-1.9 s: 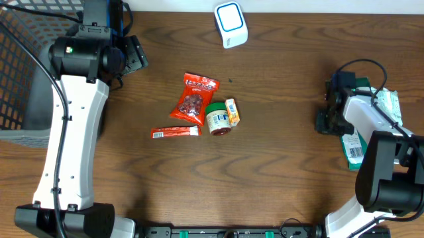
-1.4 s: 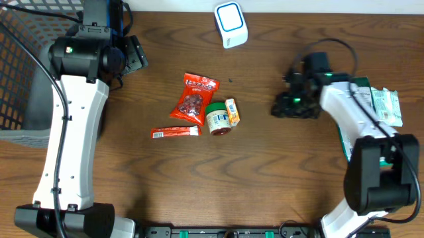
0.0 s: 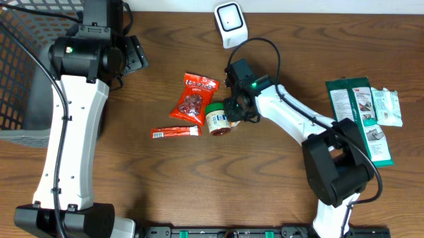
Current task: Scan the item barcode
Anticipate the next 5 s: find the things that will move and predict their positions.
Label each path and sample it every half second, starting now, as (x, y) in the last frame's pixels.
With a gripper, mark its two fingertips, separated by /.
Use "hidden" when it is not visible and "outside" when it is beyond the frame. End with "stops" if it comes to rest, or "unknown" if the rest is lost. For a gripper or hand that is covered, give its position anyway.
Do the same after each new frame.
small orange tissue pack: (233, 113) (247, 112) (276, 114) (276, 116) (277, 116) (272, 115) (258, 114) (258, 114) (258, 114) (256, 114) (254, 113)
robot's right gripper: (230, 115)/(236, 114) (258, 109)/(261, 108) (276, 113)/(283, 112) (271, 115)/(287, 112) (274, 114)/(286, 115) (263, 114)/(275, 115) (254, 113)/(265, 113) (263, 108)/(271, 109) (261, 111)/(264, 112) (263, 106)/(270, 107) (258, 115)/(262, 115)

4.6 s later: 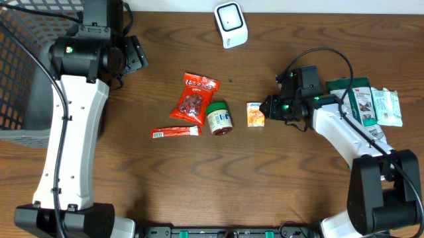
small orange tissue pack: (256, 114) (254, 113) (266, 106) hidden hidden (292, 124) (288, 122) (281, 115) stops
robot's right gripper: (261, 107)/(270, 109) (258, 114)/(260, 114) (273, 103)/(273, 103) (285, 112)/(285, 112) (281, 113)/(285, 112) (309, 120)/(309, 120) (292, 130)/(292, 130) (273, 112)/(286, 113) (286, 106)/(297, 106) (282, 114)/(287, 114) (286, 105)/(286, 105)

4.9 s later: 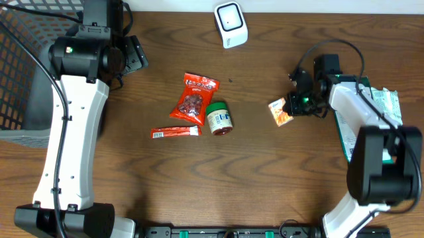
small orange tissue pack: (281, 112) hidden (280, 112) (277, 113) (276, 114) (276, 116) (276, 116) (276, 116) (276, 116) (279, 99) (275, 59)
robot's right gripper: (285, 108)/(285, 108) (282, 107)/(282, 107) (280, 112)/(280, 112) (275, 112)/(279, 112) (267, 113)/(280, 111) (262, 95)/(286, 93) (267, 113)/(287, 113) (269, 116)/(281, 115) (271, 115)/(279, 115) (278, 106)/(278, 106) (287, 59)/(288, 59)

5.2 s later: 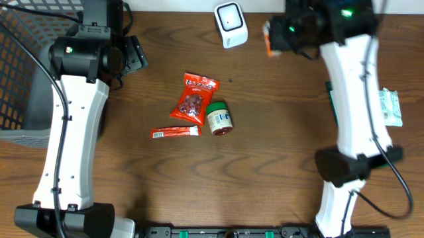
small orange tissue pack: (271, 39) hidden hidden hidden (285, 45) (307, 63) (337, 90) (351, 109) (345, 113) (333, 115) (333, 115)
robot's right gripper: (274, 38)/(274, 38) (239, 24)/(239, 24) (235, 22)/(236, 22) (235, 26)/(235, 26) (273, 30)/(273, 29) (305, 61)/(305, 61) (339, 94)/(340, 94) (348, 110)/(362, 118) (345, 112)/(371, 128) (325, 93)/(342, 102) (258, 96)/(279, 95)

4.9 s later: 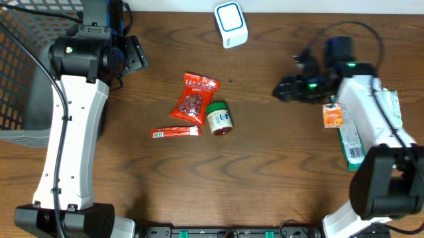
jar with green lid: (219, 118) (219, 118) (219, 118) (221, 118) (233, 118) (243, 117) (243, 111) (241, 104) (240, 104) (241, 105) (243, 108)
robot's right gripper: (274, 93)/(293, 94) (200, 95)/(226, 84) (200, 107)/(223, 96) (209, 115)/(225, 109) (225, 110)/(242, 105) (233, 113)/(251, 108) (238, 111)/(253, 107) (233, 109)/(255, 103) (226, 95)/(256, 103) (233, 89)/(256, 106) (238, 98)/(253, 107)

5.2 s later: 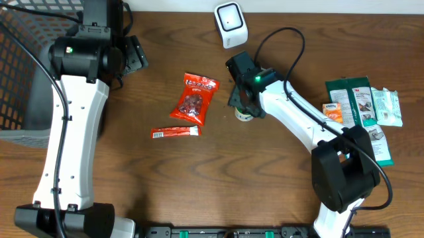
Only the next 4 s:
jar with green lid: (244, 108) (247, 115) stops
robot's right gripper: (237, 102)/(256, 109) (240, 118)/(263, 112) (232, 110)/(262, 111) (233, 107)/(263, 113) (236, 107)/(262, 113) (235, 111)/(260, 117) (238, 111)/(258, 115) (240, 113)/(261, 112) (230, 100)/(262, 95)

